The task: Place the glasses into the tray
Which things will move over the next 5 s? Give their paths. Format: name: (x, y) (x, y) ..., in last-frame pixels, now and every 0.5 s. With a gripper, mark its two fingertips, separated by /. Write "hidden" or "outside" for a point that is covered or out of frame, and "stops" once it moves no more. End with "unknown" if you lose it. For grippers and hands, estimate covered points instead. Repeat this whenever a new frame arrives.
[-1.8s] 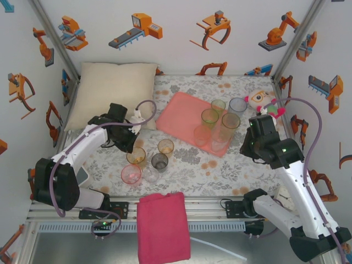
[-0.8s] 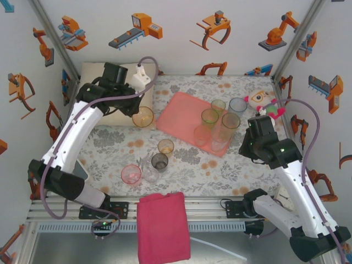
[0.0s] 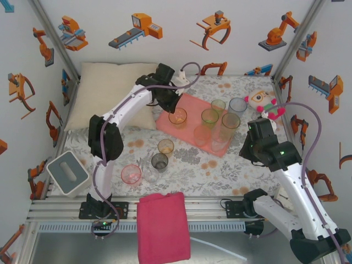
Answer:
wide amber glass: (178, 118) (182, 122) (187, 125) (187, 128) stops
pink glass: (131, 175) (131, 175) (131, 175) (131, 175) (131, 175) (131, 175) (131, 175) (131, 175) (131, 174) (130, 173) (133, 167)
robot's left gripper: (178, 104)/(179, 105) (185, 111)/(186, 112) (188, 112)/(189, 113) (187, 114)/(188, 116) (185, 111)/(189, 117) (162, 100)/(170, 112) (123, 140)/(132, 151) (125, 152)/(132, 162) (128, 157)/(133, 165) (131, 157)/(133, 161) (129, 156)/(130, 158)
robot's right gripper: (247, 144)/(252, 146) (247, 145)/(252, 148) (247, 146)/(252, 148) (247, 147)/(252, 150) (248, 148)/(253, 150) (246, 146)/(250, 148) (241, 142)/(245, 145) stops

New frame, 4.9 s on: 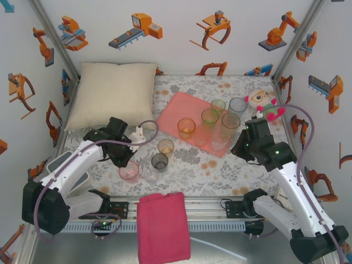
pink glass: (130, 172) (145, 145) (160, 118) (174, 101) (186, 105) (190, 110) stops
robot's left gripper: (129, 158)/(130, 159) (130, 135)/(131, 137) (154, 94)/(155, 95) (175, 91)/(176, 92) (188, 92)/(189, 93) (192, 97)/(193, 99) (192, 100)/(194, 102) (192, 98)/(195, 103) (189, 94)/(196, 102) (169, 83)/(179, 95) (149, 134)/(157, 144)
robot's right gripper: (238, 143)/(243, 145) (238, 143)/(243, 145) (241, 144)/(246, 146) (246, 151)/(250, 154) (245, 155)/(250, 157) (246, 156)/(250, 158) (245, 157)/(250, 159) (245, 157)/(250, 160) (245, 157)/(249, 159) (245, 154)/(250, 157) (244, 154)/(249, 157)

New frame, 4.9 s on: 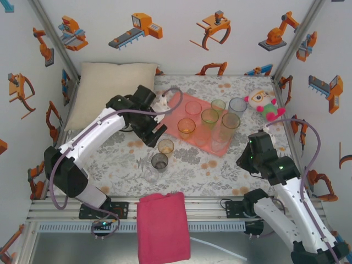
small amber glass: (166, 148) (166, 148) (166, 148) (166, 148) (165, 148) (164, 147) (163, 146) (162, 141) (162, 130) (164, 121) (165, 118)
robot's left gripper: (150, 127)/(158, 138) (155, 130)/(163, 138) (159, 132)/(166, 138) (161, 133)/(166, 138) (161, 134)/(166, 137) (161, 133)/(164, 136) (161, 133)/(163, 134) (160, 128)/(161, 130) (159, 115)/(161, 117) (161, 107)/(163, 108) (162, 103)/(164, 104)

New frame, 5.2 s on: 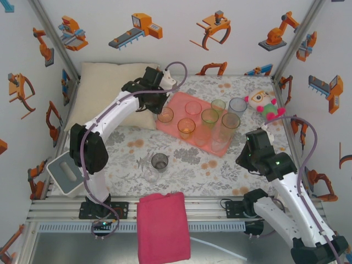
robot's left gripper: (163, 103)/(164, 104) (165, 103)/(166, 104) (164, 105)/(166, 106) (165, 106)/(167, 107) (164, 106)/(168, 109) (161, 96)/(169, 102) (154, 108)/(165, 120) (151, 138)/(160, 151) (153, 143)/(161, 156) (156, 142)/(162, 153) (159, 143)/(165, 153)

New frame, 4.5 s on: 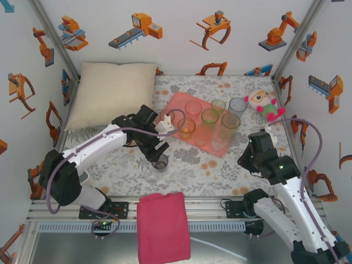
smoky gray glass: (160, 163) (160, 163) (160, 163) (160, 162) (161, 159) (161, 155) (164, 143) (170, 117) (174, 101) stops
robot's left gripper: (156, 142)/(162, 153) (159, 143)/(165, 153) (160, 145)/(165, 153) (161, 147)/(164, 153) (161, 148)/(163, 150) (162, 146)/(163, 147) (166, 127)/(167, 129) (170, 100)/(171, 101) (176, 84)/(177, 85) (175, 84)/(176, 85) (172, 87)/(173, 88)

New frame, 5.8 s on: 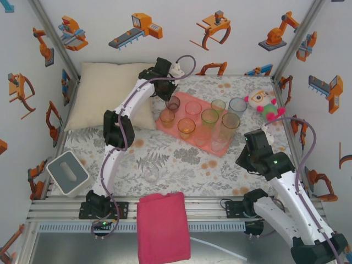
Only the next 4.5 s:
robot's left gripper: (172, 92)/(174, 94) (173, 94)/(175, 95) (172, 90)/(178, 95) (165, 82)/(173, 90) (139, 94)/(154, 109) (132, 140)/(142, 154) (147, 149)/(153, 162) (153, 154)/(157, 165) (155, 158)/(158, 167) (156, 161)/(157, 164)
robot's right gripper: (244, 153)/(249, 156) (244, 154)/(248, 157) (244, 154)/(248, 157) (246, 149)/(251, 152) (227, 140)/(233, 141) (214, 139)/(221, 139) (230, 144)/(237, 145) (235, 146)/(242, 147) (240, 148)/(246, 150) (241, 149)/(247, 151)

